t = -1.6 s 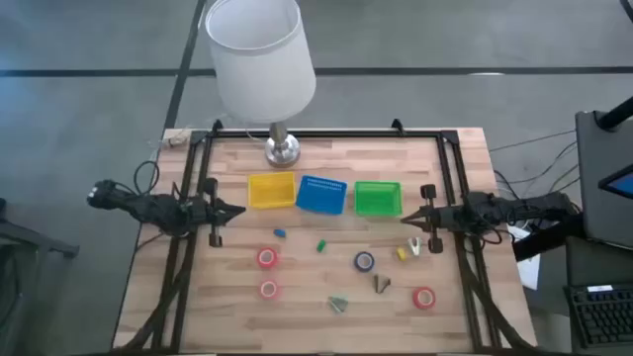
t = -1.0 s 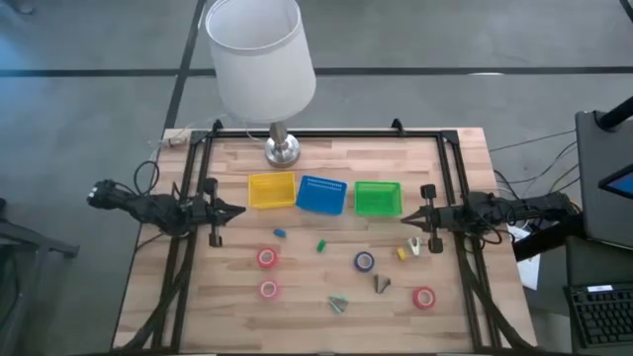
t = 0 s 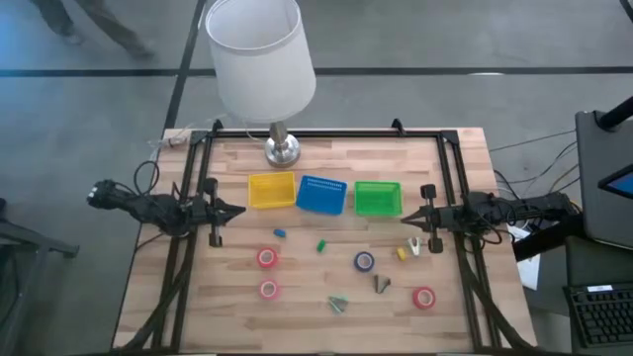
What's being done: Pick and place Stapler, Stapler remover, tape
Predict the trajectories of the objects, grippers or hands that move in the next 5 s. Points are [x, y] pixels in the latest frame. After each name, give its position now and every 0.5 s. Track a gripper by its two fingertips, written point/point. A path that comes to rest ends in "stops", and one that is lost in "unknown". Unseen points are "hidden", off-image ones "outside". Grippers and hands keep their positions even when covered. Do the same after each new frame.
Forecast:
robot's left gripper: [245, 210]/[245, 210] [245, 210]/[245, 210] [245, 210]/[245, 210] [245, 210]/[245, 210] [245, 210]/[245, 210] [245, 210]/[245, 210] [245, 210]/[245, 210] [245, 210]/[245, 210] [245, 210]/[245, 210] [247, 209]/[247, 213] [259, 213]/[260, 225]
robot's right gripper: [401, 222]/[401, 222] [401, 222]/[401, 222] [401, 222]/[401, 222] [401, 222]/[401, 222] [401, 222]/[401, 222] [401, 222]/[401, 222] [401, 222]/[401, 222] [401, 222]/[401, 222] [401, 222]/[401, 222] [413, 183]/[413, 183] [427, 170]/[427, 170]

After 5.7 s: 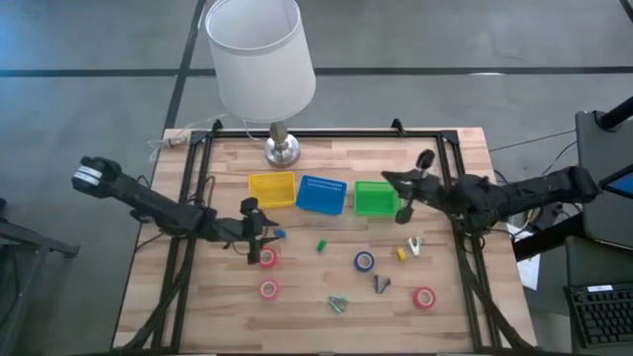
small blue stapler: [280, 233] [280, 233] [280, 233] [281, 232] [283, 224] [284, 209] [279, 194] [276, 187] hidden hidden hidden
robot's left gripper: [280, 226]/[281, 238] [285, 224]/[286, 235] [285, 224]/[285, 235] [283, 227]/[283, 238] [282, 231]/[282, 238] [287, 204]/[288, 208] [270, 184]/[272, 188] [269, 184]/[273, 190] [274, 179]/[278, 187] [299, 193]/[301, 201] [312, 221]/[314, 228]
robot's right gripper: [380, 174]/[380, 174] [364, 183]/[364, 183] [361, 196]/[361, 195] [353, 204]/[354, 198] [352, 206]/[353, 199] [352, 206]/[353, 199] [352, 206]/[353, 199] [352, 206]/[353, 199] [350, 210]/[351, 201] [348, 214]/[349, 205] [345, 219]/[345, 209]

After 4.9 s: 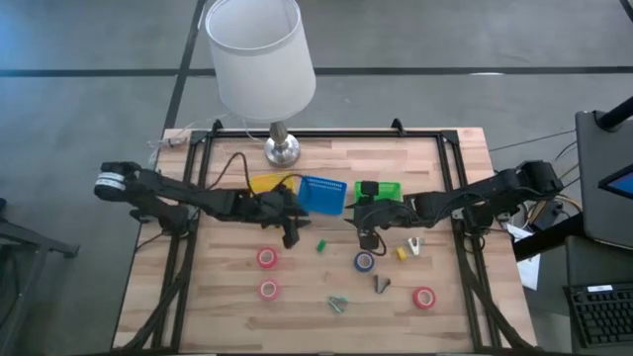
small green stapler: [321, 245] [321, 245] [321, 245] [321, 245] [320, 241] [308, 229] [288, 211] [268, 194] hidden hidden hidden
robot's left gripper: [309, 215]/[311, 222] [316, 234]/[319, 241] [323, 236]/[328, 247] [319, 237]/[324, 247] [318, 238]/[320, 242] [302, 215]/[304, 219] [264, 189]/[268, 193] [261, 188]/[264, 191] [261, 186]/[267, 192] [282, 181]/[287, 190] [289, 198]/[293, 207]
robot's right gripper: [345, 219]/[345, 209] [345, 217]/[345, 208] [345, 217]/[345, 208] [345, 216]/[345, 208] [345, 216]/[345, 208] [345, 216]/[345, 208] [345, 216]/[345, 208] [345, 216]/[345, 208] [345, 216]/[345, 208] [345, 217]/[345, 208] [354, 229]/[355, 220]

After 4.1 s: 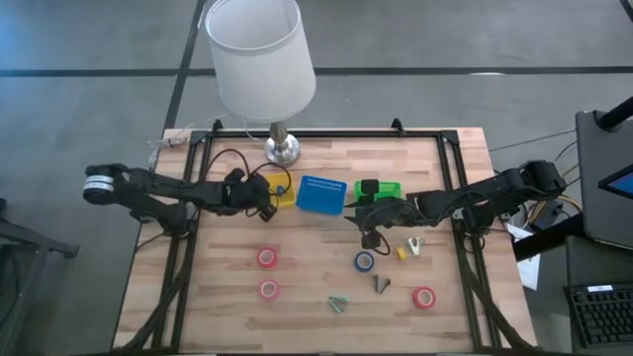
robot's left gripper: [263, 185]/[269, 192] [288, 185]/[292, 194] [288, 199]/[292, 208] [291, 199]/[295, 207] [296, 196]/[299, 205] [299, 194]/[302, 203] stops
robot's right gripper: [345, 216]/[345, 208] [345, 217]/[345, 208] [361, 232]/[363, 223] [385, 252]/[390, 246] [394, 259]/[400, 255] [400, 262]/[406, 259] [403, 261]/[409, 259] [404, 260]/[411, 257] [401, 259]/[407, 256] [401, 256]/[407, 252] [398, 251]/[403, 247]

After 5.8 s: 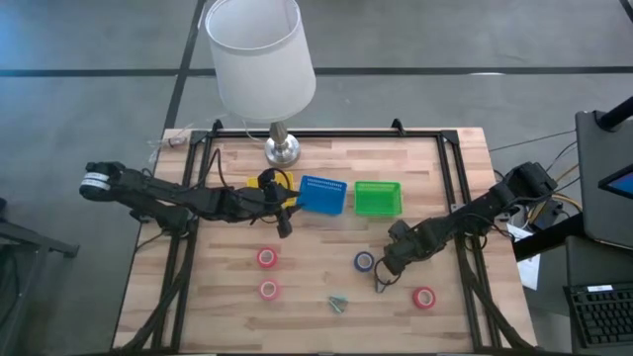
small yellow stapler: hidden hidden [362, 248] [354, 250] [352, 249] [351, 247] [349, 244] [337, 232] [308, 202] [282, 193] [271, 197]
robot's left gripper: [302, 193]/[305, 202] [313, 218]/[313, 228] [334, 230]/[333, 240] [344, 241]/[342, 251] [350, 245]/[348, 255] [350, 246]/[350, 251] [348, 243]/[347, 248] [337, 231]/[337, 236] [306, 199]/[307, 204] [275, 184]/[278, 188] [272, 188]/[275, 191]
robot's right gripper: [401, 254]/[404, 252] [392, 257]/[394, 254] [358, 254]/[358, 250] [354, 254]/[354, 250] [352, 252]/[352, 248] [352, 252]/[352, 247] [352, 252]/[353, 244] [356, 252]/[357, 242] stops

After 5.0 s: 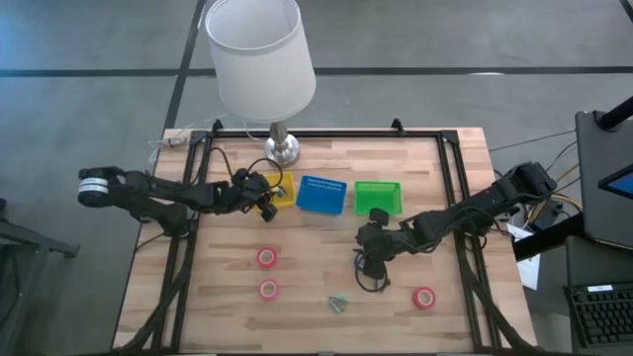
robot's left gripper: [272, 188]/[275, 191] [271, 186]/[276, 193] [293, 194]/[296, 201] [303, 214]/[303, 223] [317, 233]/[316, 243] [341, 267]/[337, 276] [347, 291]/[343, 300] [348, 296]/[345, 305] [345, 296]/[342, 305] [342, 298]/[341, 303] [344, 279]/[344, 281]

